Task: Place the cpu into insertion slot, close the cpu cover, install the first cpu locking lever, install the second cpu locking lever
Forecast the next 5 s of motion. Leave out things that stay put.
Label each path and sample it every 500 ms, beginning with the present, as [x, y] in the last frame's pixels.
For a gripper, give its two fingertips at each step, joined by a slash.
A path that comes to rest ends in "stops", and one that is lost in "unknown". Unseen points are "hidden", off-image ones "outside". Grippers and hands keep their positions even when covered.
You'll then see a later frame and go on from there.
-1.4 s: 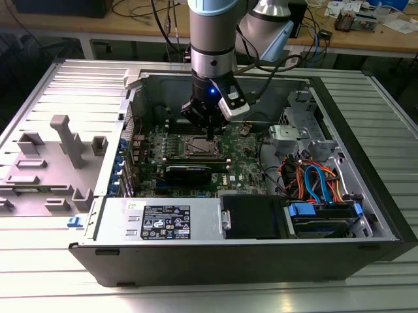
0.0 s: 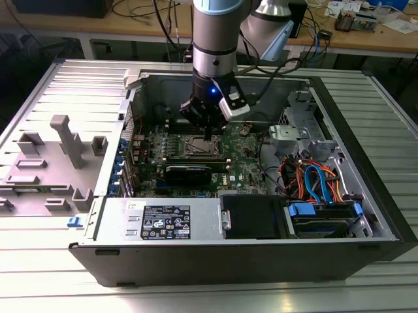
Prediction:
gripper: [208, 137]/[208, 137] [208, 135]/[207, 135] [208, 137]/[207, 137] [208, 141]/[208, 141] [207, 142]/[207, 142] [207, 146]/[207, 146] [207, 148]/[206, 148] [205, 148]/[204, 148] [203, 148]/[203, 148] stops

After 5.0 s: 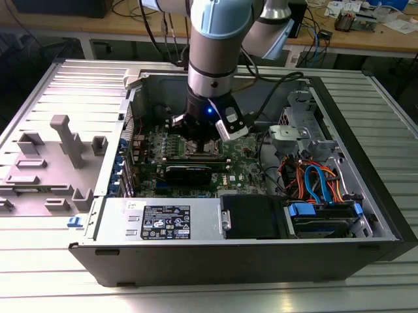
gripper: [200, 149]/[200, 149] [198, 149]/[198, 149] [198, 150]/[198, 150] [198, 150]/[198, 150] [198, 150]/[198, 150] [198, 151]/[197, 151] [197, 151]/[197, 151] [197, 152]/[197, 152] [194, 152]/[194, 152] [191, 152]/[190, 152] [188, 152]/[187, 152]

